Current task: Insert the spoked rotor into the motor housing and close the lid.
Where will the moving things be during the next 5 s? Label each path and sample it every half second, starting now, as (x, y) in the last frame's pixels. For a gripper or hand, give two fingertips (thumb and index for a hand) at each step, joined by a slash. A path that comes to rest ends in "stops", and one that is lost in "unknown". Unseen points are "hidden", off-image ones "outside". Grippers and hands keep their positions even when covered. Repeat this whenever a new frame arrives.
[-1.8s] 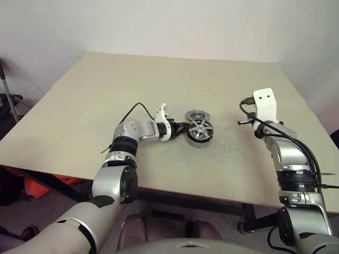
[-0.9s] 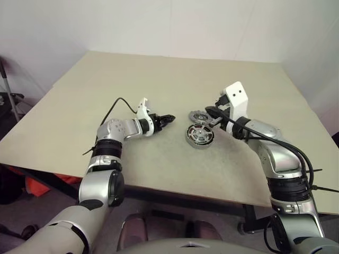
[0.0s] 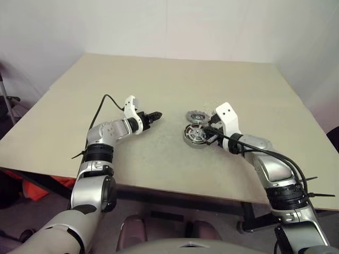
spoked rotor: (197, 134) (198, 134) (199, 134) (198, 134) (197, 134) (197, 133) (198, 134) (200, 134) (199, 133) (189, 131) (186, 132)
round gray motor housing: (197, 136) (198, 136) (199, 136) (197, 136) (197, 136) (197, 135) (197, 136) (199, 137) (198, 136) (189, 133) (186, 135)
round gray hinged lid: (198, 117) (198, 117) (199, 117) (198, 117) (198, 117) (198, 116) hidden hidden hidden (215, 136) (214, 141)
left gripper: (162, 114)/(160, 116) (160, 114)/(158, 116) (158, 115)/(155, 116) (154, 115)/(150, 116) (154, 119)/(149, 119) (154, 123)/(147, 122) (153, 123)/(147, 122) (153, 123)/(147, 122) (153, 123)/(147, 122) (153, 124)/(146, 123) (151, 123)/(144, 122)
right gripper: (203, 130)/(214, 117) (207, 128)/(218, 116) (212, 126)/(221, 115) (217, 136)/(220, 126) (212, 140)/(213, 129) (208, 144)/(207, 132) (205, 145)/(205, 131) (202, 146)/(204, 129) (197, 145)/(202, 128) (184, 138)/(195, 126) (178, 140)/(189, 128)

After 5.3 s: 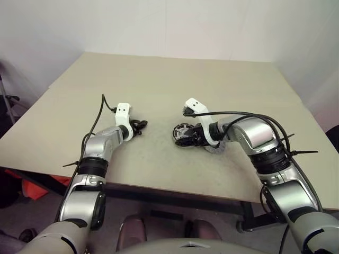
round gray hinged lid: (213, 142) (215, 142) (216, 142) (216, 142) (216, 142) (215, 142) (214, 140) (214, 138) (194, 139) (190, 139) (195, 136)
left gripper: (148, 122)/(141, 121) (149, 122)/(142, 121) (151, 117)/(144, 117) (154, 119)/(147, 117) (155, 119)/(148, 118) (153, 120)/(147, 119) stops
right gripper: (175, 143)/(185, 132) (182, 113)/(194, 106) (217, 125)/(231, 123) (231, 142)/(245, 144) (221, 148)/(227, 152) (213, 148)/(217, 151) (207, 142)/(210, 146) (203, 132)/(204, 139) (185, 123)/(191, 128) (182, 126)/(196, 122) (199, 130)/(216, 121)
human hand: outside outside outside outside outside outside outside outside outside (188, 95)/(183, 96) (193, 132)/(182, 137)

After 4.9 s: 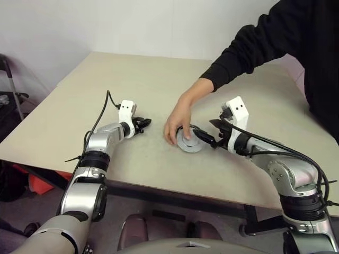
round gray hinged lid: (191, 140) (211, 123) (213, 134) (213, 135) (213, 135) (211, 134) (209, 130) (209, 129) (208, 127) (202, 126) (189, 139)
left gripper: (151, 120)/(145, 119) (152, 120)/(145, 118) (154, 117)/(147, 114) (157, 119)/(150, 115) (157, 122)/(151, 119) (157, 123)/(150, 120) (155, 122)/(148, 119) (154, 121)/(147, 118) (153, 121)/(147, 117) stops
right gripper: (192, 130)/(209, 121) (224, 130)/(243, 123) (231, 127)/(249, 121) (228, 115)/(234, 117) (220, 138)/(225, 146) (213, 136)/(219, 147) (206, 126)/(214, 137) (204, 123)/(212, 135) (206, 119)/(211, 132) (195, 115)/(201, 126) (186, 121)/(192, 126)
human hand: (188, 139)/(175, 144) (212, 105)/(209, 109) (314, 96)/(309, 99) outside outside outside outside outside outside outside outside

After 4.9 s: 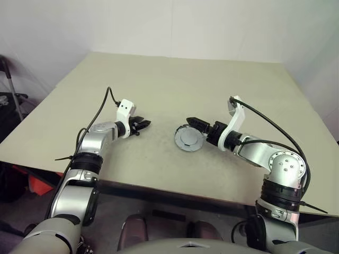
round gray hinged lid: (189, 139) (190, 139) (190, 139) (190, 138) (190, 136) (192, 133) (192, 132) (192, 131) (193, 131) (194, 131) (195, 132)
right gripper: (186, 119)/(192, 127) (182, 130)/(192, 124) (179, 139)/(193, 124) (180, 141)/(194, 128) (182, 138)/(195, 127) (183, 135)/(196, 125) (183, 133)/(196, 123) (183, 132)/(196, 122) (184, 132)/(197, 122) (186, 132)/(199, 123) (187, 133)/(200, 123)

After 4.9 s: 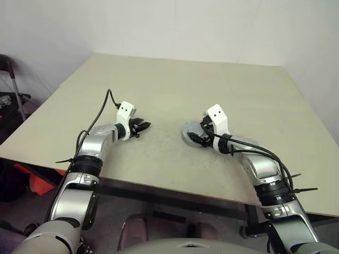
round gray motor housing: (194, 134) (196, 135) (198, 136) (199, 137) (199, 137) (200, 137) (200, 137) (198, 136) (193, 135) (188, 134) (188, 125)
round gray hinged lid: (195, 132) (197, 133) (199, 134) (200, 134) (200, 134) (200, 134) (201, 134) (199, 134) (193, 132) (188, 131) (188, 122)
left gripper: (151, 123)/(144, 120) (165, 123)/(160, 122) (179, 123)/(175, 124) (189, 123)/(186, 126) (193, 128)/(190, 130) (193, 129)/(190, 132) (193, 129)/(191, 131) (191, 128)/(189, 130) (187, 125)/(185, 129) (185, 122)/(183, 128) (174, 116)/(171, 121)
right gripper: (187, 133)/(200, 123) (189, 134)/(201, 124) (191, 135)/(203, 125) (191, 135)/(204, 125) (191, 136)/(205, 125) (193, 131)/(208, 121) (200, 129)/(212, 126) (203, 136)/(208, 142) (194, 128)/(200, 141) (187, 126)/(194, 140) (189, 117)/(194, 131)

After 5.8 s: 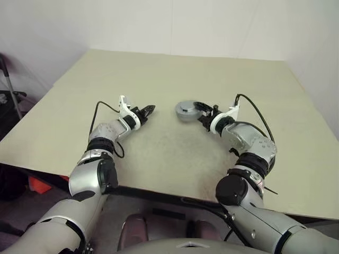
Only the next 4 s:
round gray motor housing: (189, 111) (185, 105) (181, 102) (179, 97) (165, 96) (137, 97) (118, 110) (112, 112) (119, 111)
round gray hinged lid: (189, 108) (185, 102) (181, 98) (179, 94) (165, 93) (138, 95) (117, 108) (111, 110) (118, 108)
left gripper: (156, 106)/(153, 111) (162, 99)/(159, 109) (170, 92)/(168, 107) (179, 88)/(175, 105) (166, 88)/(163, 103) (138, 90)/(138, 104) (116, 102)/(117, 115) (101, 101)/(105, 115) (135, 80)/(123, 84)
right gripper: (193, 103)/(194, 117) (190, 97)/(191, 112) (186, 93)/(187, 109) (183, 88)/(184, 105) (188, 86)/(194, 102) (193, 86)/(201, 101) (193, 90)/(201, 104) (190, 93)/(199, 106) (207, 99)/(224, 99)

